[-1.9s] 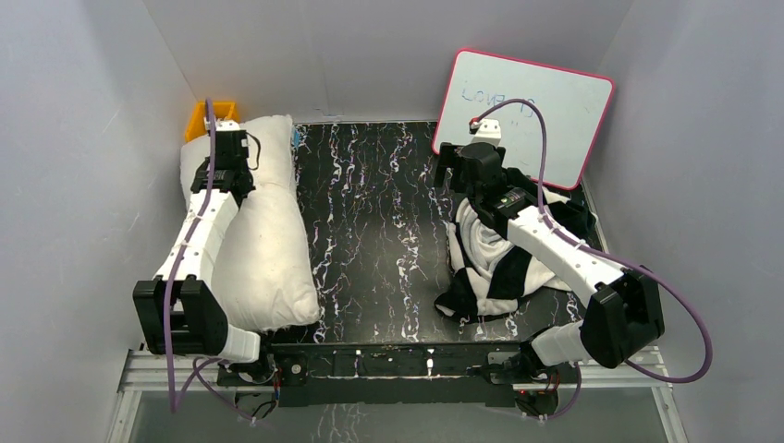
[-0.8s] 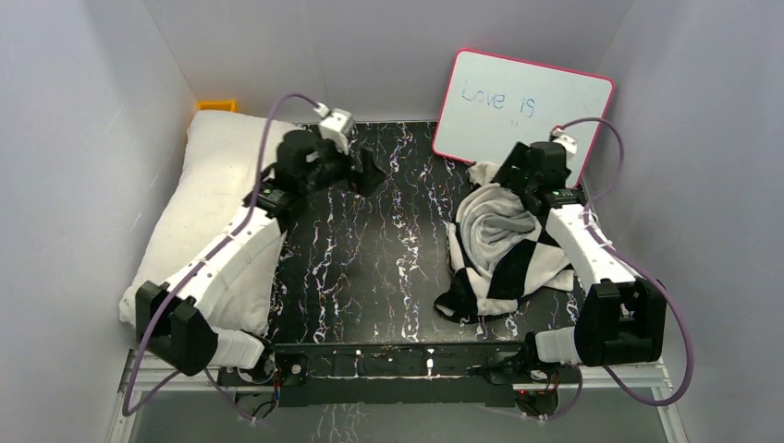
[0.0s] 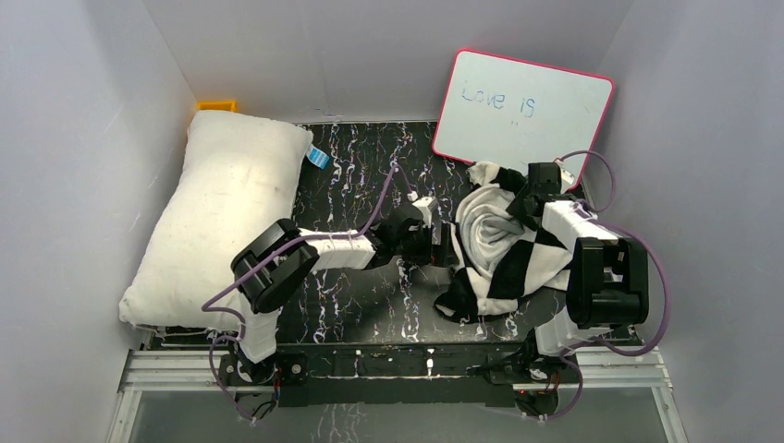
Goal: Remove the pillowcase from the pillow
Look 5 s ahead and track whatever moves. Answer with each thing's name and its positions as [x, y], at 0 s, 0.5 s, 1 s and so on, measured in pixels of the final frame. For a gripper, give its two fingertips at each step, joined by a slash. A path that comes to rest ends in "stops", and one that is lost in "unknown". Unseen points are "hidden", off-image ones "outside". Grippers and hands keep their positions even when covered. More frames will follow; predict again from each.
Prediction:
black and white checkered pillowcase: [510, 250] [501, 242] [459, 206] [449, 222] [442, 243] [436, 260] [421, 250] [407, 239] [401, 234] stops
robot's left gripper: [432, 259]/[460, 263] [472, 271]/[474, 271] [404, 155]/[405, 156] [361, 232]/[389, 254] [343, 238]/[372, 238] [380, 272]/[392, 272] [347, 133]/[349, 133] [317, 239]/[350, 241] [311, 233]/[342, 227] [312, 241]/[340, 233] [314, 240]/[341, 232]
robot's right gripper: [512, 212]/[524, 221] [509, 218]/[509, 218] [459, 192]/[459, 192] [476, 225]/[505, 232] [437, 174]/[469, 176] [426, 230]/[429, 229] [418, 133]/[418, 133] [453, 229]/[485, 226] [467, 207]/[490, 214] [451, 215]/[468, 221] [450, 216]/[459, 218]

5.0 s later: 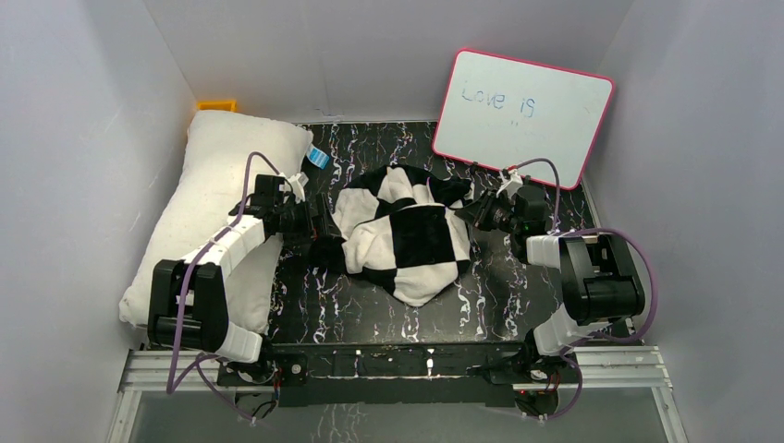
black and white checkered pillowcase: [401, 234] [401, 234] [401, 231] [408, 223] [409, 225] [410, 226] [410, 226] [410, 226] [410, 226] [417, 222] [404, 195]
robot's left gripper: [313, 241]/[341, 233] [314, 243]/[341, 235] [318, 248]/[344, 239] [350, 257]/[351, 257] [350, 261]/[370, 263] [345, 272]/[371, 268] [339, 251]/[361, 244] [345, 253]/[359, 247] [349, 254]/[350, 253] [372, 199]/[373, 200] [309, 93]/[310, 93]
robot's right gripper: [456, 211]/[459, 211] [452, 216]/[459, 217] [471, 189]/[471, 189] [483, 172]/[483, 172] [485, 177]/[485, 177] [485, 177]/[485, 177] [484, 178]/[484, 178] [484, 178]/[484, 178] [483, 179]/[483, 179] [479, 176]/[479, 176] [494, 103]/[494, 103]

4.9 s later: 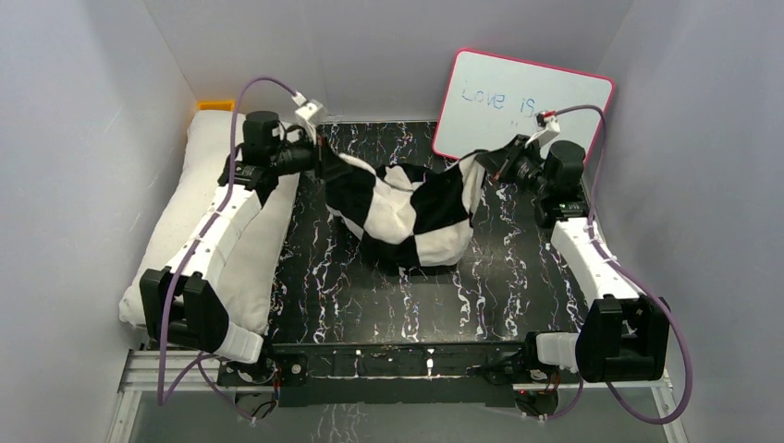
black and white checkered pillowcase: [405, 210] [398, 129] [390, 189] [397, 191] [383, 219] [388, 389] [410, 297] [406, 248] [399, 237] stops
robot's left gripper: [351, 166]/[352, 167] [252, 50]/[255, 51] [106, 85]/[112, 88] [163, 15]/[168, 18] outside outside [263, 67]/[267, 69] [292, 86]/[294, 87] [293, 55]/[295, 56] [299, 79]/[301, 80] [316, 167]/[318, 167]
robot's right gripper: [479, 155]/[479, 155] [542, 49]/[542, 49] [690, 80]/[690, 80] outside outside outside [534, 32]/[534, 32] [496, 74]/[496, 74] [488, 48]/[488, 48] [491, 66]/[491, 66] [506, 159]/[506, 159]

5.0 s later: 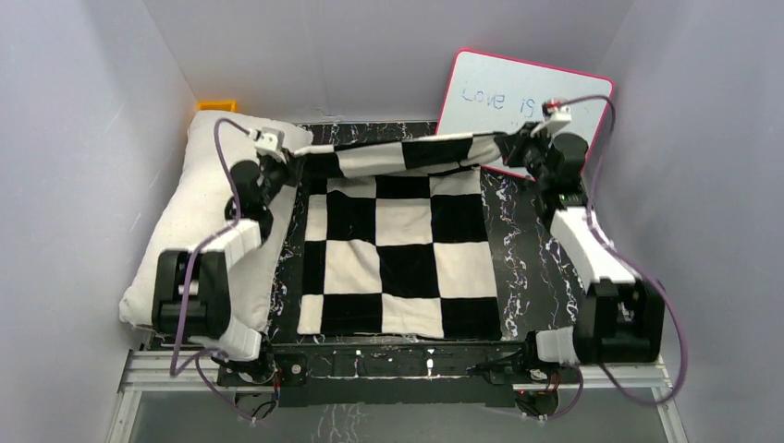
black and white checkered pillowcase: [399, 237] [398, 251] [396, 265] [396, 270] [396, 270] [395, 268] [392, 262] [386, 252] [386, 252] [395, 242] [404, 229]
robot's left gripper: [305, 154]/[307, 154] [297, 209]/[299, 209] [286, 253]/[287, 252] [269, 300]/[293, 278] [290, 223]/[324, 208] [299, 213]/[329, 209] [322, 216]/[345, 208] [331, 182]/[353, 173] [326, 177]/[355, 172] [312, 201]/[342, 200] [319, 196]/[348, 191]
robot's right gripper: [499, 136]/[499, 136] [510, 205]/[510, 205] [518, 249]/[518, 249] [514, 268]/[542, 288] [500, 215]/[528, 232] [470, 203]/[487, 209] [447, 210]/[457, 214] [452, 164]/[464, 169] [424, 187]/[447, 190] [443, 213]/[467, 218] [452, 185]/[475, 189]

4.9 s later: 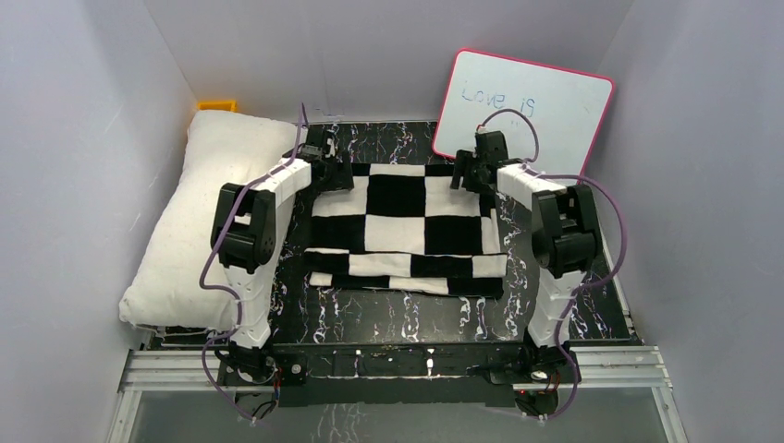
robot's left gripper: [321, 192]/[351, 188] [337, 217]/[365, 220] [338, 248]/[367, 254] [333, 273]/[363, 276] [325, 305]/[355, 304] [335, 284]/[366, 284] [336, 276]/[367, 277] [334, 282]/[365, 284] [312, 209]/[340, 201] [312, 206]/[340, 199] [301, 191]/[327, 183]
robot's right gripper: [451, 186]/[475, 190] [416, 214]/[441, 210] [414, 251]/[439, 245] [417, 282]/[443, 275] [431, 308]/[459, 303] [414, 263]/[444, 252] [416, 272]/[443, 261] [419, 311]/[444, 300] [421, 220]/[444, 218] [435, 307]/[452, 305] [413, 242]/[435, 236]

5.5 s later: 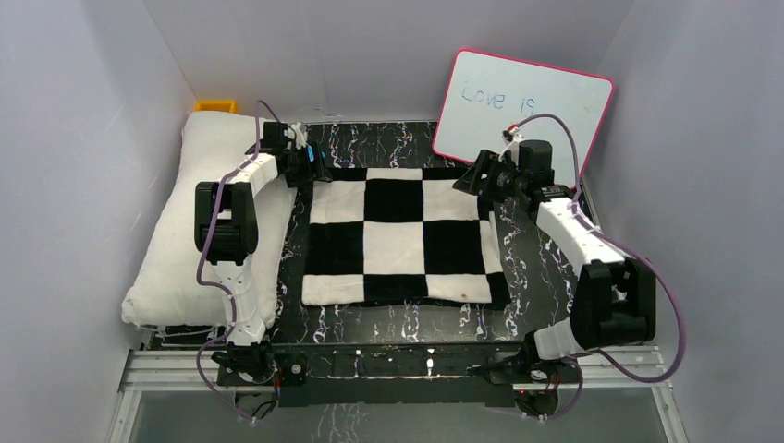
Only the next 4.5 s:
black and white checkered pillowcase: [403, 237] [403, 237] [403, 237] [403, 237] [403, 237] [403, 207] [402, 140] [398, 139] [392, 228] [390, 241]
robot's left gripper: [311, 183]/[330, 178] [313, 177]/[328, 174] [309, 174]/[320, 171] [315, 173]/[321, 172] [321, 174]/[327, 172] [324, 168]/[325, 168] [299, 75]/[301, 75] [280, 102]/[282, 102] [285, 213]/[287, 213] [291, 204]/[293, 203]
robot's right gripper: [454, 184]/[471, 189] [475, 179]/[491, 187] [484, 178]/[499, 185] [481, 171]/[494, 176] [473, 170]/[483, 174] [478, 173]/[478, 173] [497, 73]/[497, 73] [509, 107]/[509, 107] [490, 232]/[490, 232] [490, 243]/[490, 243]

